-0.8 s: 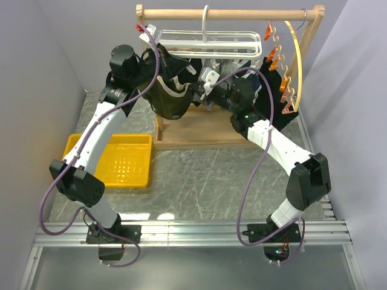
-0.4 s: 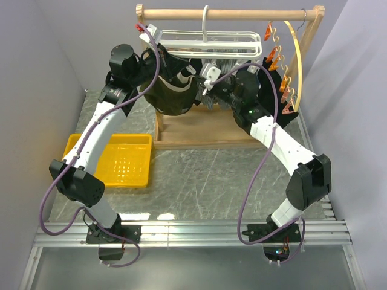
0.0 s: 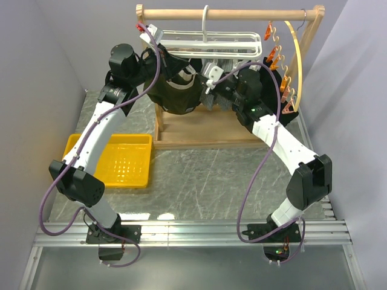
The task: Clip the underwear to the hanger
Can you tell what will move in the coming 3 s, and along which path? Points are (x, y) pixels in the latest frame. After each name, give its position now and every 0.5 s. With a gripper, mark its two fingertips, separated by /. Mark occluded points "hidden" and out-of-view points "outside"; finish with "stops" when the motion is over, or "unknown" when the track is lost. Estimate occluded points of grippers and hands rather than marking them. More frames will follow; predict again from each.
olive green underwear: (174, 88) (176, 87) (179, 86) (181, 85) (181, 85) (178, 86) (175, 86)
robot's left gripper: (187, 62)/(187, 62) (187, 62)/(187, 62) (187, 63)/(187, 63) (186, 62)/(188, 63) (180, 66)/(190, 72) (165, 68)/(180, 77) (139, 87)/(156, 91)
robot's right gripper: (197, 73)/(197, 73) (197, 71)/(197, 71) (197, 66)/(197, 66) (197, 63)/(197, 63) (198, 62)/(198, 62) (198, 63)/(198, 63) (200, 89)/(204, 81)

